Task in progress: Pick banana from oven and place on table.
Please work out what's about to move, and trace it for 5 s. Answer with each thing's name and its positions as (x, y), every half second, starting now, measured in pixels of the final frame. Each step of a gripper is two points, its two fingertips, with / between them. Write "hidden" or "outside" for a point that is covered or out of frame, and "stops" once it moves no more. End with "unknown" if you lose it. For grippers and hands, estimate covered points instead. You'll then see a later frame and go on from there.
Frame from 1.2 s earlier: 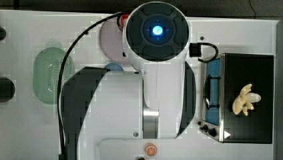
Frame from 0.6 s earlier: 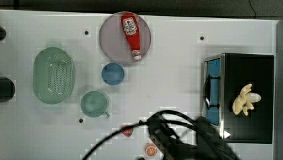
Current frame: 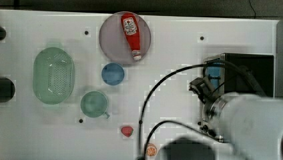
peeled toy banana: hidden (245, 100) (245, 100) hidden hidden hidden (229, 91) hidden hidden hidden hidden
gripper: (215, 117)/(197, 90) (249, 116)/(235, 95) (267, 117)/(252, 97) (255, 115)/(242, 97) (243, 97)/(236, 89) (246, 102)/(241, 94) (237, 91)/(228, 83) (151, 78)/(140, 71) (136, 96)/(129, 91) (155, 105)/(149, 99) (158, 105)/(146, 92)

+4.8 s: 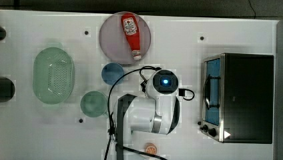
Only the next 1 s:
gripper: (157, 103)/(148, 93) (156, 101)/(142, 86) (162, 94)/(143, 74)

